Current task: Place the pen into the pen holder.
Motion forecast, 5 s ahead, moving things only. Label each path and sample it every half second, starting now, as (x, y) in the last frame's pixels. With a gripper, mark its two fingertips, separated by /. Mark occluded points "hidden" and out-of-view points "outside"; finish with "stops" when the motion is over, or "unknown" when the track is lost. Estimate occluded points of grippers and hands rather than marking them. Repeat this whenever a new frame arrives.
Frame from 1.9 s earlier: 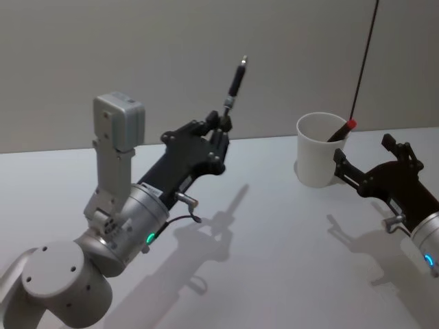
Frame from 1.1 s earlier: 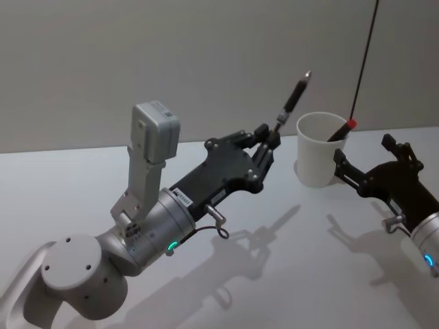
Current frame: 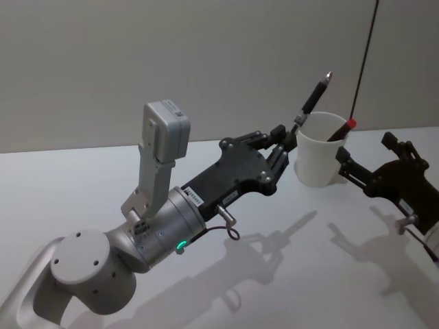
robot's right gripper: (340, 150)/(385, 136) (350, 143)/(389, 134) (360, 132)/(387, 133) (362, 111)/(371, 120) (354, 87)/(356, 102) (342, 82)/(344, 100) (322, 84)/(327, 101) (311, 91)/(320, 106) (305, 90)/(315, 104) (303, 87)/(315, 101) (305, 88)/(312, 98)

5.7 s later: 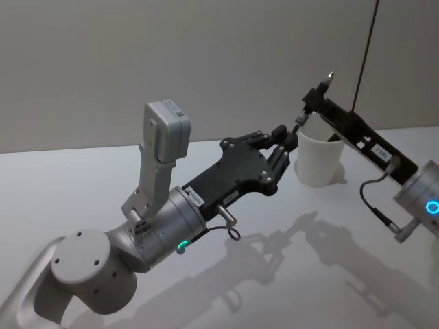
black pen with silver tip: (300, 121) (300, 121) (300, 121) (316, 108) (357, 82) (379, 63) (378, 58) (365, 66) (349, 78) (332, 102) (332, 128)
robot's left gripper: (287, 134)/(294, 139) (284, 129)/(300, 142) (275, 122)/(311, 149) (272, 120)/(313, 152) stops
robot's right gripper: (311, 94)/(312, 96) (311, 94)/(312, 96) (311, 94)/(312, 96) (330, 78)/(332, 80) (369, 52)/(372, 53) (389, 35)/(394, 34) (381, 32)/(387, 29) (368, 38)/(374, 34) (344, 55)/(350, 52) (327, 70)/(332, 67) (311, 78)/(332, 67)

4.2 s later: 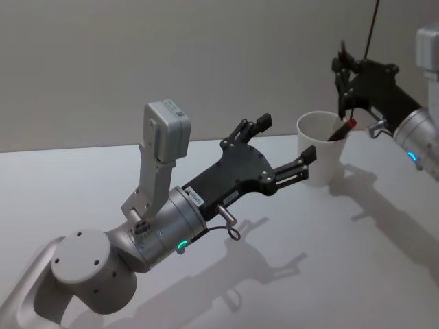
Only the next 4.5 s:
black pen with silver tip: (342, 82) (324, 115) (338, 136) stops
robot's left gripper: (272, 120)/(313, 152) (272, 120)/(313, 152) (272, 120)/(313, 152) (272, 120)/(313, 152) (272, 120)/(313, 152) (254, 120)/(296, 149) (222, 120)/(265, 145) (190, 117)/(234, 140) (182, 116)/(226, 138) (182, 116)/(226, 138)
robot's right gripper: (336, 61)/(342, 58) (321, 73)/(331, 68) (307, 81)/(335, 65) (302, 82)/(343, 60) (314, 80)/(356, 59) (316, 91)/(360, 71) (324, 117)/(368, 100) (333, 143)/(379, 127) (338, 152)/(384, 137) (337, 152)/(384, 137)

